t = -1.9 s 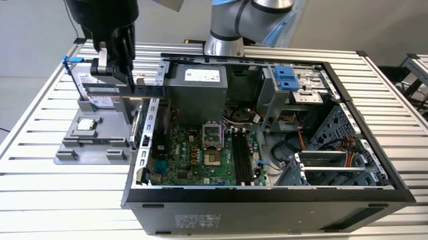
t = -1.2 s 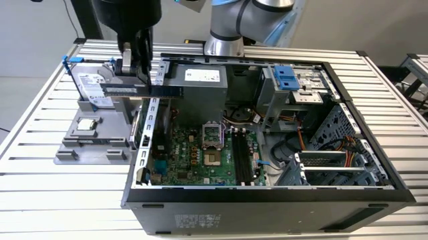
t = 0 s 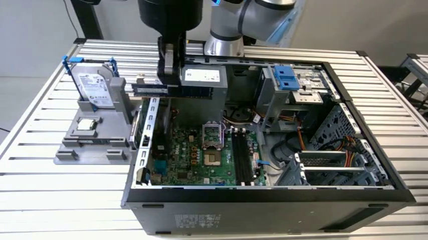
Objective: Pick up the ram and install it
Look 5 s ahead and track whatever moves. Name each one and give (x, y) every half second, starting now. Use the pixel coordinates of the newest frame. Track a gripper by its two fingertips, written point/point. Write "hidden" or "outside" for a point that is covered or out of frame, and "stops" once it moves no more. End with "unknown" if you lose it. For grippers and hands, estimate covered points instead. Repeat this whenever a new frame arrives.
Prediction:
RAM stick: (173, 91) (182, 92) (193, 92) (205, 92) (215, 92) (225, 92) (235, 93) (244, 93) (253, 93) (261, 93) (265, 93)
gripper: (176, 91)/(176, 91) (185, 92)/(185, 92) (196, 92)/(196, 92) (208, 92)/(208, 92) (218, 92)/(218, 92) (228, 93)/(228, 93) (238, 93)/(238, 93) (247, 93)/(247, 93) (257, 93)/(257, 93) (265, 94)/(265, 94) (266, 94)/(266, 94)

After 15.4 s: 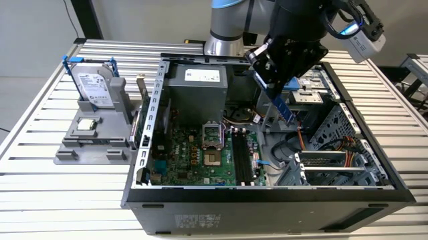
RAM stick: (274, 95) (274, 95) (274, 96) (274, 97) (272, 100) (271, 103) (270, 107) (269, 110) (266, 114) (264, 118) (261, 122)
gripper: (272, 95)/(272, 95) (272, 96)/(272, 96) (272, 97)/(272, 97) (272, 100)/(272, 100) (271, 103)/(271, 103) (270, 106)/(270, 106) (270, 108)/(270, 108) (268, 111)/(268, 111) (267, 114)/(267, 114) (263, 117)/(263, 117) (258, 120)/(258, 120)

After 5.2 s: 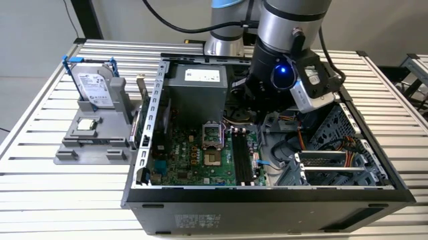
RAM stick: (259, 124) (259, 127) (259, 129) (259, 132) (258, 135) (257, 139) (257, 143) (255, 147) (253, 151) (251, 153) (249, 155)
gripper: (258, 121)/(258, 121) (257, 124)/(257, 124) (256, 127)/(256, 127) (256, 130)/(256, 130) (257, 132)/(257, 132) (257, 136)/(257, 136) (256, 141)/(256, 141) (256, 145)/(256, 145) (254, 148)/(254, 148) (251, 150)/(251, 150) (249, 150)/(249, 150)

